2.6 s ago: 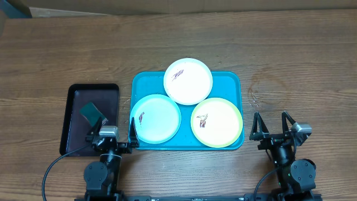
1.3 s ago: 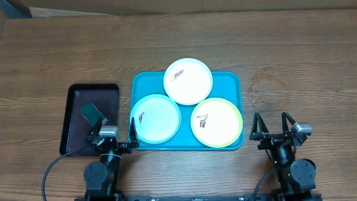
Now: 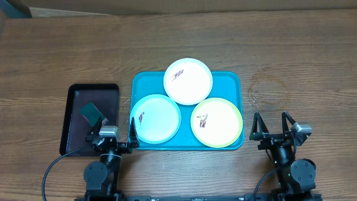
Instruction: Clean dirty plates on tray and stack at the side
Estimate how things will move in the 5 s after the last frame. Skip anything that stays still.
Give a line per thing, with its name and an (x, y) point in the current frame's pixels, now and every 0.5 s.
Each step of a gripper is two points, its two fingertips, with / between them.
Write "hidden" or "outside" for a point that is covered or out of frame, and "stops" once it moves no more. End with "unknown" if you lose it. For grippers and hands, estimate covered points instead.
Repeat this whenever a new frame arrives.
robot's left gripper: (102, 118)/(132, 118) (102, 118)/(132, 118) (102, 118)/(132, 118) (102, 118)/(132, 118) (113, 116)/(142, 121) (115, 109)/(146, 123) (94, 99)/(128, 101) (79, 102)/(110, 92) (75, 122)/(93, 108) (87, 125)/(99, 115) (91, 121)/(98, 116)

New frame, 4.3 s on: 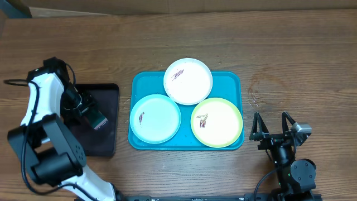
green sponge: (94, 116) (93, 117) (92, 118) (89, 116) (81, 101) (91, 116) (91, 116) (90, 104) (139, 112) (154, 118) (154, 120)
robot's left gripper: (82, 123)/(97, 111) (93, 121)/(97, 118) (80, 126)/(100, 112) (90, 121)/(91, 121) (78, 96)/(79, 95) (89, 113)/(90, 113) (89, 114)/(90, 114) (81, 94)/(82, 94) (148, 107)/(149, 107) (155, 115)/(155, 115) (155, 116)/(155, 116)

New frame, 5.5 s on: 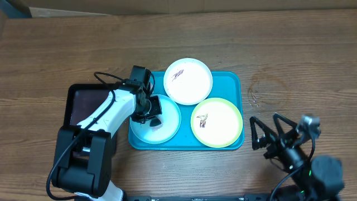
green sponge: (154, 120) (153, 120) (153, 121) (153, 121) (155, 119) (156, 118) (151, 118) (147, 112) (149, 113) (149, 115) (156, 113)
robot's left gripper: (155, 116)/(156, 115) (154, 116)/(155, 116) (154, 117)/(155, 116) (154, 117)/(155, 116) (155, 115)/(155, 115) (155, 113)/(156, 113) (146, 114)/(153, 113) (141, 105)/(152, 104) (138, 109)/(151, 108) (149, 111)/(149, 111) (160, 108)/(160, 108)
robot's right gripper: (252, 117)/(274, 114) (214, 90)/(218, 88) (179, 111)/(187, 110) (177, 108)/(185, 108) (180, 112)/(183, 112) stops

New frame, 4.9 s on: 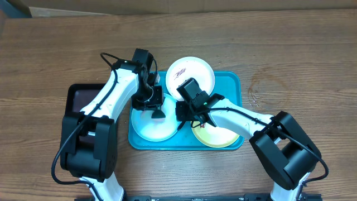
green sponge: (156, 112) (156, 117) (133, 120) (153, 114) (146, 125) (124, 113) (94, 109) (81, 112) stops
light blue plate: (157, 117) (155, 118) (152, 119) (155, 118) (153, 120) (154, 120) (150, 101) (152, 83) (174, 71) (216, 60) (259, 56)
robot's left gripper: (158, 108)/(159, 108) (153, 114)/(153, 114) (128, 119)/(128, 118) (154, 110)/(154, 110) (150, 125)/(150, 125) (116, 108)/(116, 108) (76, 103)/(76, 102) (76, 114)/(76, 114) (77, 112)/(77, 112) stops
robot's right gripper: (181, 112)/(182, 112) (180, 113)/(181, 113) (178, 114)/(178, 114) (180, 113)/(180, 113) (178, 115)/(178, 115) (179, 113)/(179, 113) (176, 92)/(176, 92) (176, 74)/(176, 74) (167, 72)/(167, 72) (210, 63)/(210, 63) (289, 69)/(289, 69)

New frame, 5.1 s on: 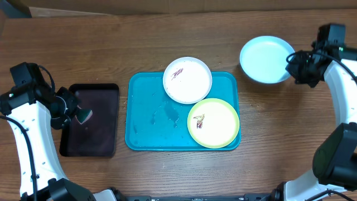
green sponge: (81, 114) (81, 114) (81, 114) (82, 114) (82, 114) (107, 98) (134, 88) (150, 110) (151, 114) (128, 103) (158, 103)
light blue plate: (268, 60) (263, 82) (266, 88) stops
white plate: (187, 80) (187, 80) (187, 80) (187, 80) (182, 80) (168, 96) (153, 113) (155, 113) stops
robot's left gripper: (77, 111)/(77, 111) (77, 110)/(77, 110) (77, 110)/(77, 110) (77, 111)/(77, 111) (77, 111)/(77, 111) (94, 99)/(95, 99) (134, 89)/(134, 89) (150, 106)/(150, 106) (147, 112)/(147, 112) (126, 98)/(126, 98) (164, 96)/(164, 96)
robot's right gripper: (291, 74)/(291, 74) (277, 80)/(290, 91) (220, 75)/(235, 80) (209, 76)/(221, 84) (202, 84)/(205, 86) (188, 89)/(188, 89) (177, 107)/(177, 107) (179, 105)/(179, 105) stops

